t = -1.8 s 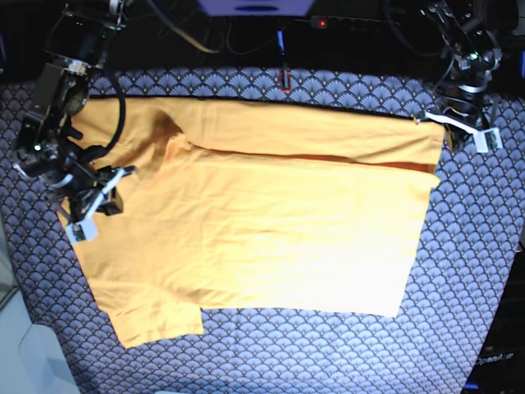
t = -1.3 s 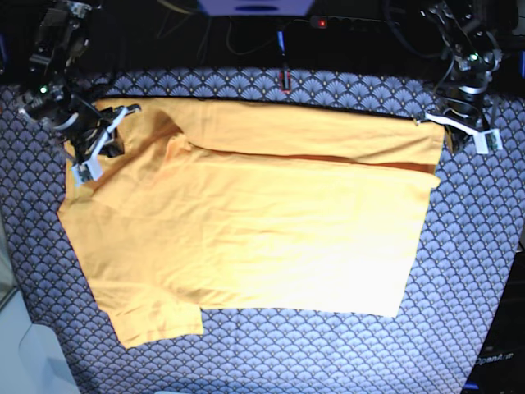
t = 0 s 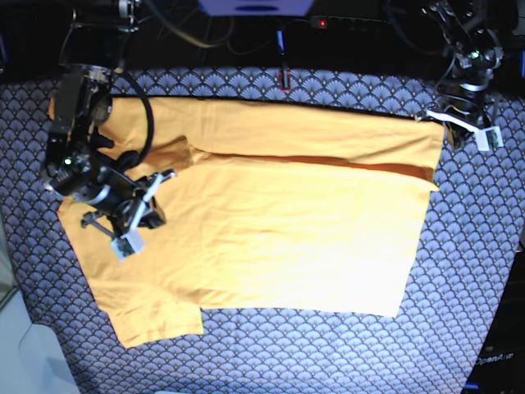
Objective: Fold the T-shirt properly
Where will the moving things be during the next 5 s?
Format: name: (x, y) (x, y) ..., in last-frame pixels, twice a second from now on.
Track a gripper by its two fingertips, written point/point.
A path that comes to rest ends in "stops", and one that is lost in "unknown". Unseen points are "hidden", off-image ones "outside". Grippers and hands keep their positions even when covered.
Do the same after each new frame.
robot's left gripper: (451, 148)/(451, 148) (433, 160)/(433, 160) (398, 172)/(398, 172) (385, 161)/(385, 161) (369, 166)/(369, 166) (368, 180)/(367, 180) (369, 188)/(368, 188) (368, 178)/(367, 178) (368, 178)/(368, 178) (371, 176)/(371, 176) (404, 265)/(404, 265)
robot's right gripper: (169, 217)/(166, 218) (158, 169)/(155, 170) (167, 138)/(164, 140) (167, 140)/(165, 142) (167, 141)/(164, 142) (167, 141)/(164, 142) (168, 140)/(165, 141) (178, 141)/(175, 142) (183, 176)/(181, 178) (145, 224)/(142, 226) (117, 261)/(115, 262)

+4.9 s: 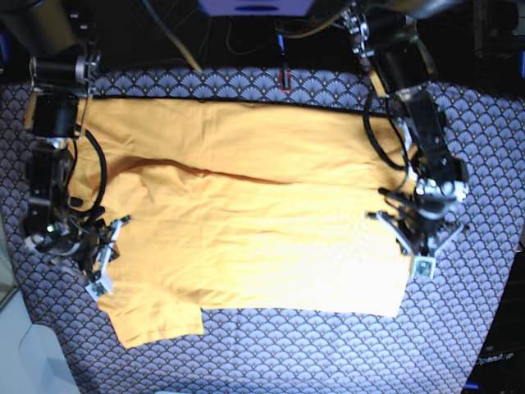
robot's left gripper: (402, 245)/(402, 245) (415, 303)/(376, 300) (410, 314)/(371, 313) (412, 303)/(373, 298) (409, 292)/(371, 286) (410, 300)/(372, 294) (424, 287)/(385, 281) (427, 281)/(388, 275) stops
robot's right gripper: (116, 251)/(113, 253) (125, 298)/(108, 304) (122, 301)/(102, 304) (109, 286)/(91, 286) (83, 284)/(64, 284) (88, 286)/(70, 284) (96, 267)/(78, 265) (99, 260)/(81, 258) (94, 256)/(88, 255) (87, 270)/(86, 270) (72, 274)/(69, 274)

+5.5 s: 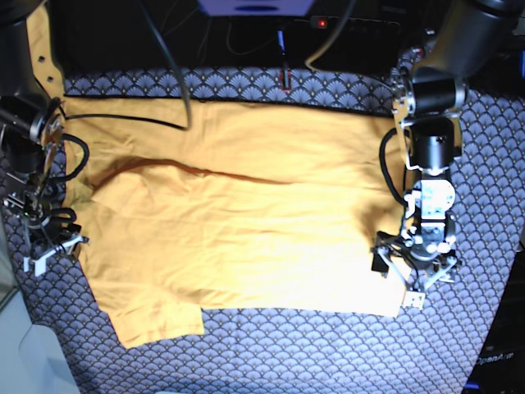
robot's left gripper: (424, 280)/(385, 274) (427, 278)/(388, 272) (430, 280)/(390, 273) (429, 279)/(389, 272) (418, 282)/(379, 275) (426, 300)/(387, 302) (425, 284)/(387, 287) (417, 276)/(379, 278) (400, 273)/(393, 273) (398, 272)/(397, 272) (409, 281)/(408, 281)
robot's right gripper: (78, 260)/(64, 255) (87, 258)/(74, 253) (92, 252)/(91, 252) (87, 246)/(85, 246) (96, 246)/(94, 246) (95, 246)/(93, 246) (95, 246)/(93, 246) (95, 246)/(93, 246) (95, 246)/(93, 246) (95, 246)/(93, 246) (92, 256)/(91, 257)

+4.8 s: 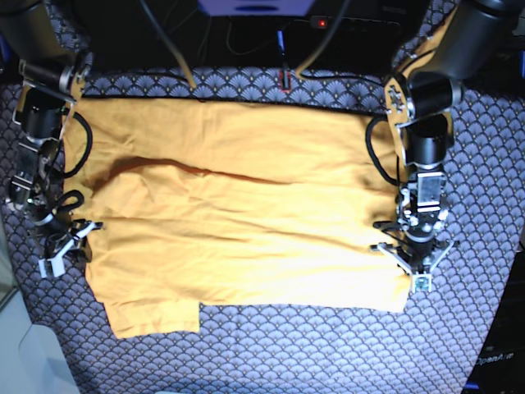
yellow T-shirt: (243, 212) (243, 212) (243, 212) (243, 212) (243, 212) (243, 211) (241, 207) (240, 201) (239, 190) (239, 186) (240, 185)
robot's left gripper: (409, 274)/(408, 274) (408, 279)/(408, 279) (428, 275)/(397, 278) (423, 265)/(394, 270) (408, 267)/(386, 270) (396, 269)/(395, 269) (398, 282)/(397, 283) (407, 266)/(405, 266) (417, 247)/(416, 247) (420, 235)/(419, 235) (417, 226)/(416, 226)
robot's right gripper: (91, 259)/(90, 259) (93, 255)/(91, 256) (93, 256)/(91, 256) (92, 256)/(90, 256) (92, 256)/(90, 256) (92, 256)/(91, 257) (88, 263)/(87, 263) (69, 245)/(67, 246) (53, 226)/(51, 226) (44, 198)/(43, 198) (54, 204)/(53, 204)

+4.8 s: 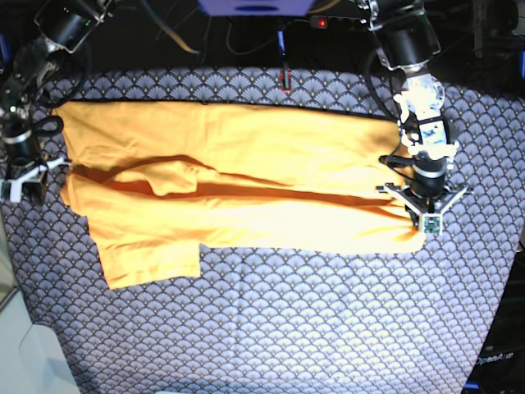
robot's left gripper: (418, 227)/(416, 227) (417, 227)/(416, 227) (413, 228)/(412, 228) (417, 232)/(416, 232) (423, 233)/(422, 233) (426, 230)/(425, 230) (436, 223)/(422, 225) stops
robot's right gripper: (43, 202)/(42, 202) (52, 209)/(50, 209) (53, 206)/(52, 206) (46, 205)/(40, 204) (43, 190)/(37, 189) (41, 196)/(28, 194) (61, 190)/(44, 190) (69, 195)/(52, 196) (77, 207)/(60, 209) (89, 195)/(72, 197) (82, 195)/(79, 195)

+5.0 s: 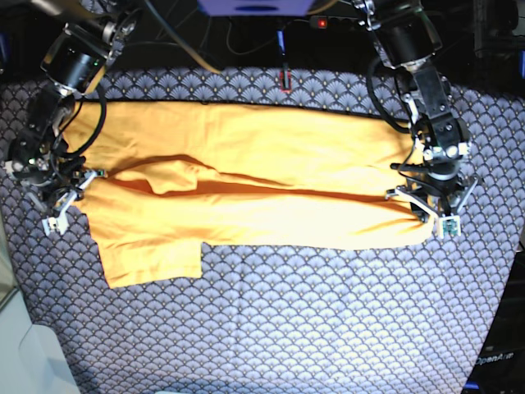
yellow T-shirt: (240, 184) (240, 184) (240, 184) (240, 184) (239, 183) (238, 179) (237, 174) (237, 168) (237, 164) stops
robot's left gripper: (436, 220)/(421, 221) (436, 220)/(422, 222) (434, 216)/(419, 218) (438, 211)/(408, 215) (417, 211)/(416, 211) (427, 212)/(426, 213) (427, 201)/(426, 202) (431, 195)/(430, 195) (431, 190)/(430, 190) (430, 176)/(429, 176) (433, 165)/(431, 166)
robot's right gripper: (83, 195)/(78, 195) (81, 195)/(79, 195) (79, 194)/(77, 194) (79, 194)/(77, 194) (76, 194)/(74, 194) (63, 188)/(62, 189) (62, 182)/(60, 182) (46, 167)/(44, 167) (57, 139)/(56, 139) (63, 137)/(61, 137) (65, 126)/(64, 126)

